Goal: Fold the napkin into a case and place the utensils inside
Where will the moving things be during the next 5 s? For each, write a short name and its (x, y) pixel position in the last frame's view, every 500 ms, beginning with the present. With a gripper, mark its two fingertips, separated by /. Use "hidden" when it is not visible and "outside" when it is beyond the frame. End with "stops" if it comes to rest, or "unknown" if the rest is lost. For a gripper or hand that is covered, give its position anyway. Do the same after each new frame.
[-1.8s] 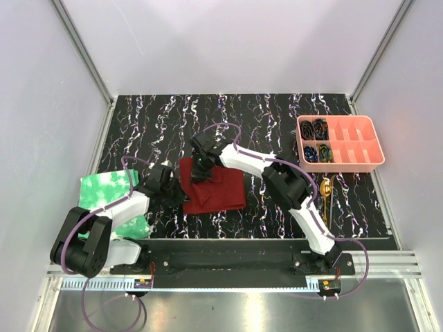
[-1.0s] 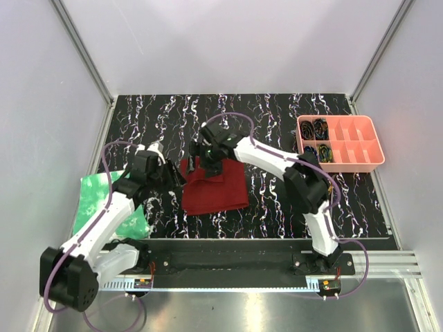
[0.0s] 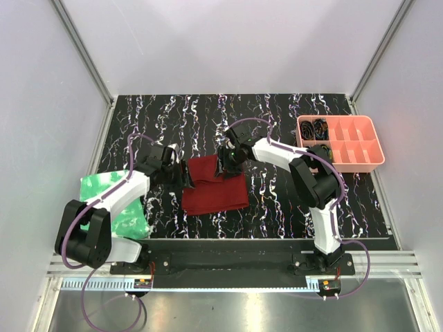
dark red napkin: (215, 185) (214, 185) (214, 184) (215, 182) (215, 182) (219, 177) (226, 170) (224, 173) (224, 183) stops
left gripper: (186, 187)/(195, 187) (181, 189)/(192, 186) (179, 189)/(191, 186) (180, 191)/(192, 187) (193, 192)/(203, 190) (200, 186)/(209, 184) (205, 178)/(215, 176) (212, 186)/(221, 185) (214, 197)/(226, 196) (187, 180)/(197, 177) (187, 185)/(198, 183)
right gripper: (215, 176)/(225, 177) (216, 177)/(224, 179) (217, 176)/(220, 178) (195, 162)/(200, 165) (214, 182)/(223, 186) (233, 176)/(240, 179) (243, 153)/(253, 157) (248, 177)/(257, 181) (246, 182)/(259, 187) (241, 210)/(252, 218) (240, 210)/(250, 219)

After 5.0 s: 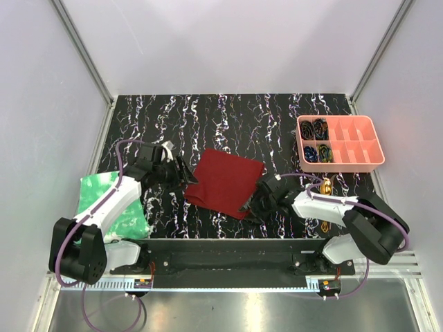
dark red napkin: (225, 183) (225, 183) (227, 184) (229, 185) (230, 185) (231, 182) (233, 173) (233, 166) (232, 174) (231, 184) (230, 187)
left gripper: (187, 185)/(198, 183) (185, 186)/(196, 183) (186, 191)/(197, 188) (189, 203)/(197, 199) (191, 203)/(196, 199) (196, 187)/(198, 184) (205, 146)/(207, 144) (210, 114)/(213, 113) (207, 141)/(209, 139) (203, 183)/(206, 181) (203, 199)/(205, 197)
right gripper: (240, 210)/(250, 219) (241, 212)/(248, 220) (246, 214)/(251, 219) (250, 213)/(254, 218) (251, 213)/(254, 217) (255, 196)/(257, 199) (261, 149)/(264, 152) (264, 120)/(266, 122) (262, 146)/(264, 149) (258, 184)/(260, 186) (261, 196)/(263, 199)

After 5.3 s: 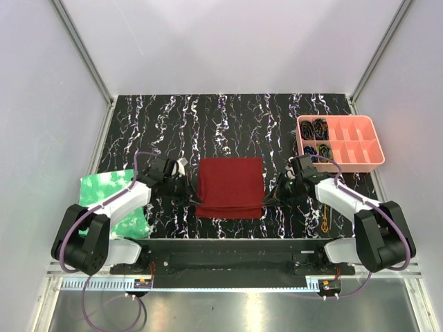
left gripper: (200, 205)/(202, 203) (198, 213)/(200, 211) (198, 216)/(200, 214) (196, 222)/(202, 218) (202, 210)/(209, 207) (197, 220)/(203, 217) (199, 209)/(205, 207) (197, 207)/(203, 205) (195, 210)/(198, 207) (194, 214)/(197, 212) (193, 219)/(196, 217)
right gripper: (262, 201)/(264, 204) (262, 210)/(264, 213) (262, 212)/(264, 214) (262, 213)/(264, 216) (263, 213)/(265, 216) (257, 203)/(267, 209) (256, 204)/(264, 209) (256, 207)/(261, 210) (233, 190)/(238, 193) (201, 184)/(205, 186) (191, 186)/(194, 188)

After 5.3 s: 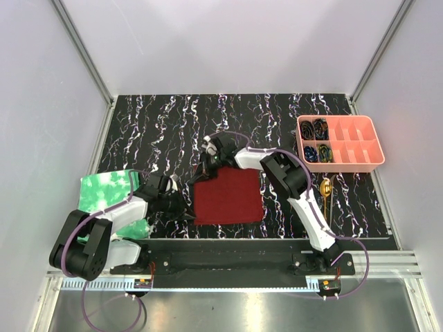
left gripper: (193, 219)/(196, 217) (194, 212)/(200, 210) (196, 205)/(205, 203) (195, 205)/(204, 203) (195, 205)/(204, 203) (195, 207)/(204, 204) (194, 209)/(203, 207) (192, 213)/(201, 210) (192, 216)/(200, 213) (199, 219)/(203, 217) (200, 220)/(204, 218)
right gripper: (189, 182)/(192, 183) (221, 194)/(225, 196) (252, 206)/(258, 209) (259, 209)/(265, 212) (258, 213)/(263, 217) (258, 215)/(263, 219) (259, 216)/(263, 220) (260, 218)/(263, 220) (255, 210)/(258, 212) (240, 187)/(243, 188) (219, 171)/(222, 173)

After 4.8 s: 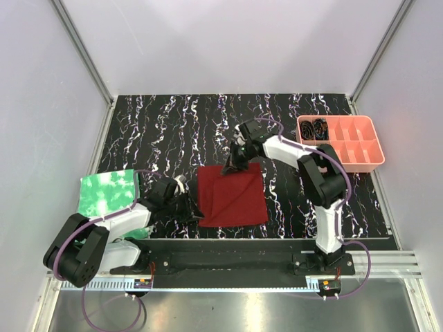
left gripper: (201, 219)/(204, 217) (199, 220)/(203, 218) (199, 221)/(201, 219) (198, 212)/(202, 210) (196, 200)/(203, 197) (200, 216)/(208, 214) (199, 222)/(206, 221) stops
right gripper: (222, 172)/(225, 174) (214, 170)/(216, 172) (207, 168)/(210, 170) (209, 161)/(216, 165) (213, 152)/(225, 157) (237, 168)/(246, 172) (244, 166)/(250, 169) (252, 160)/(257, 163) (252, 152)/(258, 157) (247, 159)/(252, 162) (248, 162)/(253, 164)

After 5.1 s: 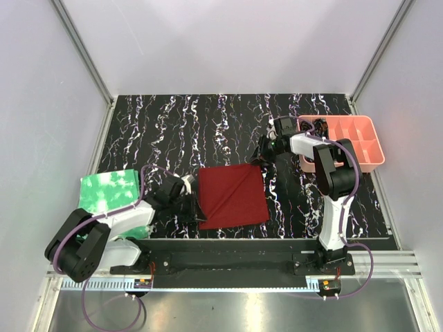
left gripper: (199, 221)/(207, 220) (199, 205)/(209, 203) (199, 201)/(206, 199) (196, 193)/(202, 190) (192, 185)/(198, 181) (190, 182)/(196, 178) (189, 179)/(195, 176) (189, 179)/(195, 176) (189, 181)/(195, 178) stops
right gripper: (249, 162)/(254, 165) (251, 160)/(259, 165) (241, 196)/(248, 198) (226, 202)/(234, 201) (212, 207)/(220, 205) (206, 216)/(213, 212) (201, 224)/(209, 220) (201, 225)/(210, 221) (203, 221)/(211, 218) (205, 217)/(211, 214) (206, 215)/(211, 213)

